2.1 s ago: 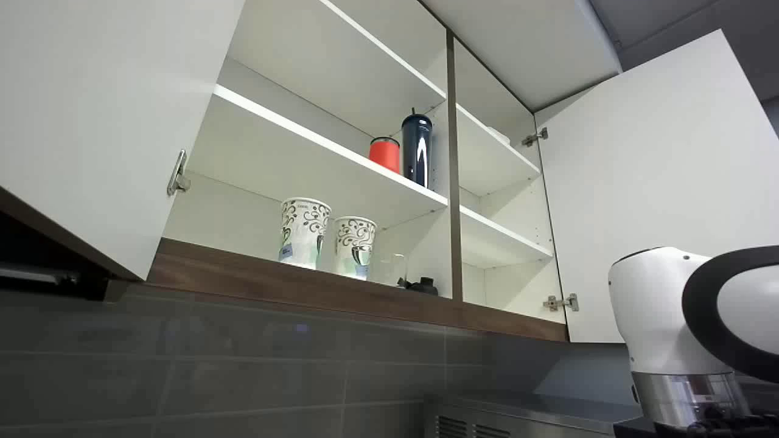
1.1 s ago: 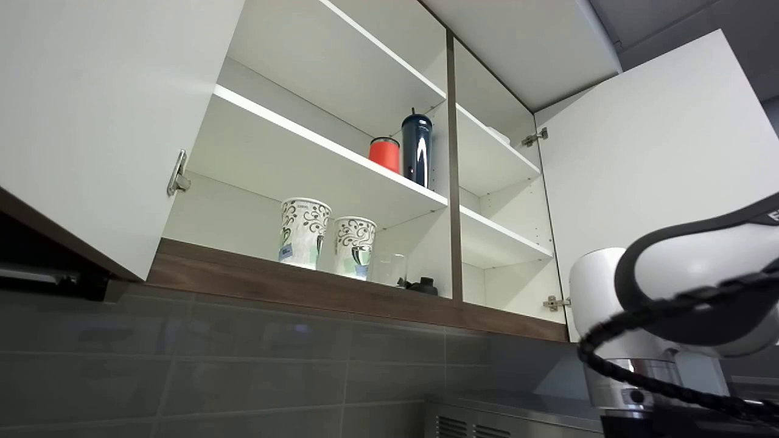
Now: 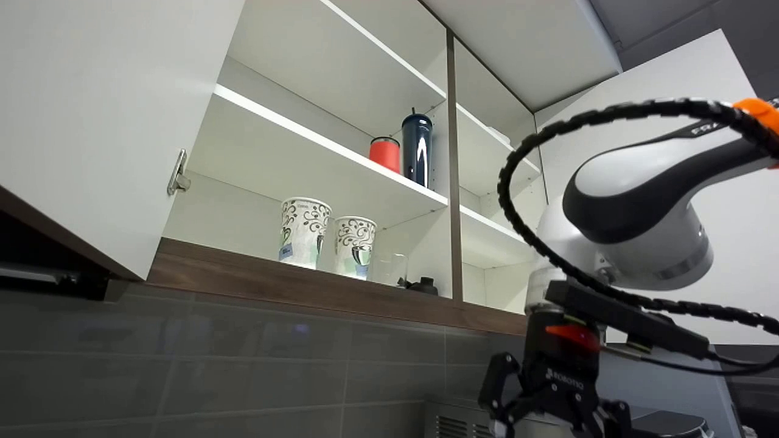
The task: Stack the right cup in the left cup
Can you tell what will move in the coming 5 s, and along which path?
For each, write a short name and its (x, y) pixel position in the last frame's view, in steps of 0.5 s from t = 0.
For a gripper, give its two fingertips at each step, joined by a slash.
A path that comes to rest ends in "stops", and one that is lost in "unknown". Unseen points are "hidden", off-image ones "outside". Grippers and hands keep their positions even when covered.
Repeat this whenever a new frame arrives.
gripper: outside (508, 321)/(452, 279) (441, 262)/(398, 220) (443, 260)/(401, 218) (434, 249)/(394, 211) (420, 242)/(384, 206) (405, 234)/(371, 202) (395, 236)/(362, 207) (389, 241)/(355, 214) (388, 246)/(368, 232) (389, 239)/(387, 238)

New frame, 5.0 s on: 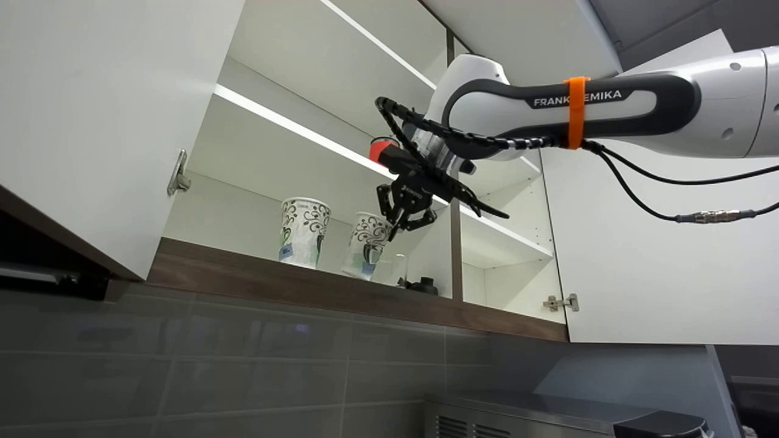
patterned white paper cup: (366, 246) (369, 230) (371, 214) (369, 203) (360, 193) (352, 187) (348, 188) (346, 191) (344, 194) (343, 199) (310, 221)
gripper: (389, 239)/(387, 238) (398, 229)/(396, 228) (398, 224)/(397, 222) (394, 213)/(393, 212) (380, 209)/(380, 208) (374, 206)/(374, 205) (366, 207)/(366, 205) (371, 201)/(370, 199) (369, 205)/(368, 203) (367, 208)/(365, 207) (365, 211)/(353, 197)

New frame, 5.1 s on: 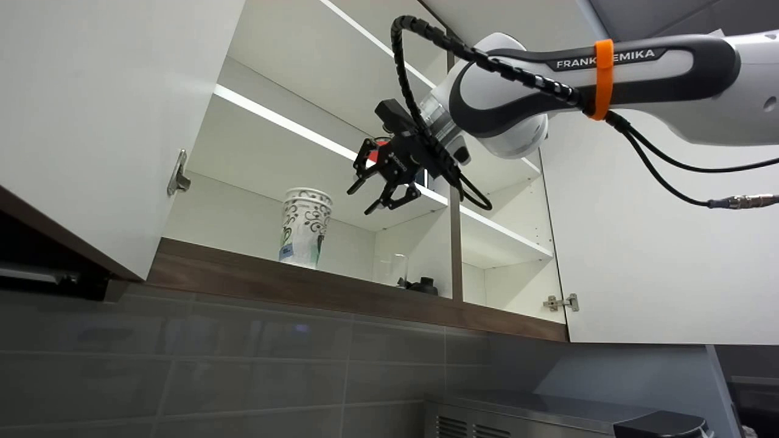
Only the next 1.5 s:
gripper: (366, 212)/(351, 195) (373, 212)/(345, 177) (388, 197)/(360, 157) (432, 191)/(408, 150)

